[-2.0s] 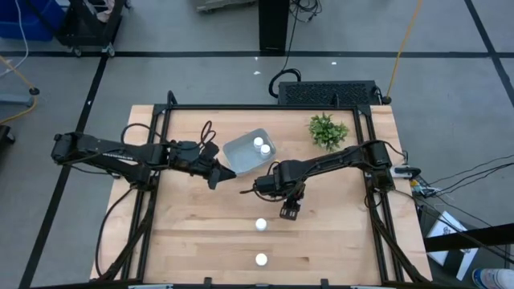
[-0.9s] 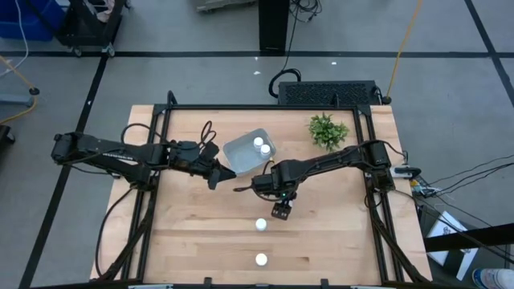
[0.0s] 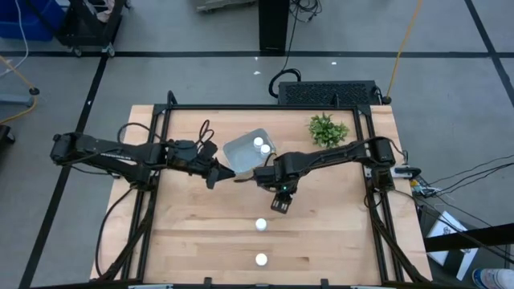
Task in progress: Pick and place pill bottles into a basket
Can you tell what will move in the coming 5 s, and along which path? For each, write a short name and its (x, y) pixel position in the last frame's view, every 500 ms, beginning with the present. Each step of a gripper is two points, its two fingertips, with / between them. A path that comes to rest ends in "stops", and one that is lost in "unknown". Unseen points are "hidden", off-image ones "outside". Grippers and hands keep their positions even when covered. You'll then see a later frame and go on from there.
white pill bottle: hidden (255, 166) (240, 144) hidden hidden hidden hidden hidden hidden (254, 158) (254, 158)
robot's left gripper: (235, 173)/(236, 175) (225, 166)/(225, 169) (217, 164)/(217, 167) (217, 164)/(217, 166) (217, 163)/(217, 165) (217, 162)/(217, 165) (217, 162)/(217, 165) (217, 162)/(217, 165) (229, 163)/(229, 168) (252, 190)/(256, 200) (261, 203)/(267, 219)
robot's right gripper: (285, 201)/(287, 194) (259, 168)/(262, 162) (243, 143)/(247, 137) (252, 153)/(255, 147) (257, 160)/(260, 154) (256, 161)/(259, 154) (256, 161)/(259, 154) (257, 160)/(260, 152) (252, 149)/(258, 141) (269, 157)/(278, 149) (308, 165)/(317, 156)

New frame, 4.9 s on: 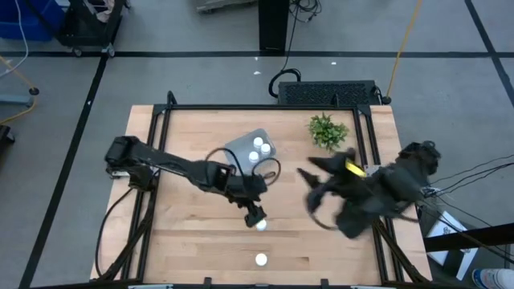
robot's left gripper: (261, 201)/(267, 216) (257, 216)/(265, 231) (257, 211)/(266, 225) (256, 213)/(265, 228) (256, 217)/(264, 231) (259, 218)/(266, 229) (261, 218)/(266, 225) (262, 213)/(267, 221) (256, 185)/(262, 191) (243, 131)/(249, 134) (241, 131)/(247, 136)
robot's right gripper: (296, 167)/(306, 157) (324, 173)/(331, 164) (319, 182)/(323, 174) (323, 177)/(328, 167) (323, 177)/(328, 168) (323, 177)/(328, 168) (323, 177)/(328, 167) (322, 178)/(328, 168) (320, 182)/(325, 172) (319, 173)/(324, 165) (314, 164)/(319, 157)

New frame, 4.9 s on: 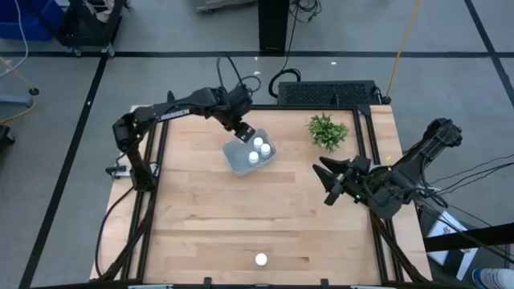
robot's left gripper: (239, 129)/(246, 134) (245, 141)/(251, 147) (249, 142)/(255, 149) (251, 142)/(255, 145) (250, 143)/(254, 148) (260, 188)/(271, 199) (276, 233)/(286, 244) (261, 250)/(272, 262) (257, 246)/(269, 260) (257, 245)/(268, 259) (260, 253)/(270, 268)
robot's right gripper: (314, 165)/(320, 158) (313, 163)/(319, 157) (313, 163)/(319, 157) (313, 164)/(319, 157) (313, 163)/(319, 157) (319, 167)/(324, 160) (325, 176)/(329, 167) (323, 182)/(327, 172) (318, 186)/(321, 178) (322, 182)/(324, 174) (322, 182)/(325, 173)

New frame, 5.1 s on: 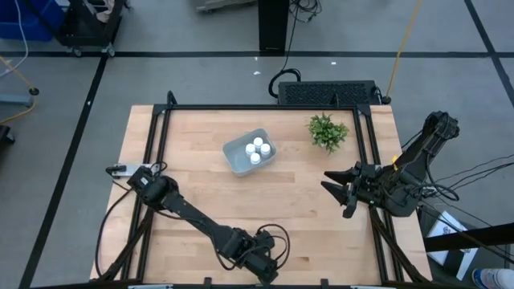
robot's left gripper: (259, 253)/(270, 268) (256, 255)/(267, 270) (259, 255)/(266, 266) (260, 257)/(266, 267) (264, 259)/(270, 268) (266, 236)/(271, 244) (254, 179)/(258, 187) (243, 126)/(248, 133) (238, 132)/(243, 138) (237, 147)/(242, 152) (237, 154)/(243, 159)
robot's right gripper: (322, 182)/(325, 173) (322, 182)/(325, 173) (322, 182)/(325, 173) (322, 182)/(324, 173) (322, 182)/(324, 173) (322, 182)/(325, 173) (324, 175)/(328, 167) (331, 161)/(336, 155) (330, 158)/(335, 152) stops

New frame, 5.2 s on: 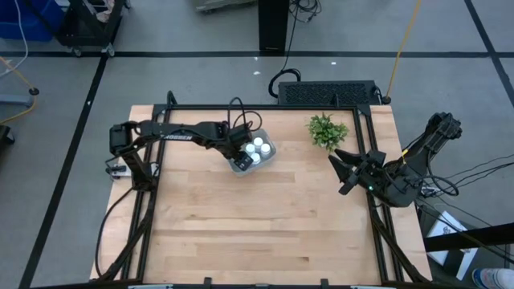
robot's left gripper: (237, 154)/(244, 160) (237, 152)/(245, 159) (243, 150)/(246, 160) (219, 187)/(220, 198) (216, 192)/(211, 204) (210, 176)/(205, 189) (204, 171)/(200, 184) (199, 164)/(196, 176) (199, 170)/(193, 182) stops
robot's right gripper: (330, 155)/(335, 150) (330, 155)/(335, 150) (321, 174)/(325, 165) (313, 200)/(314, 192) (315, 192)/(314, 184) (320, 182)/(320, 173) (327, 178)/(327, 168) (333, 173)/(333, 163) (326, 189)/(324, 179) stops

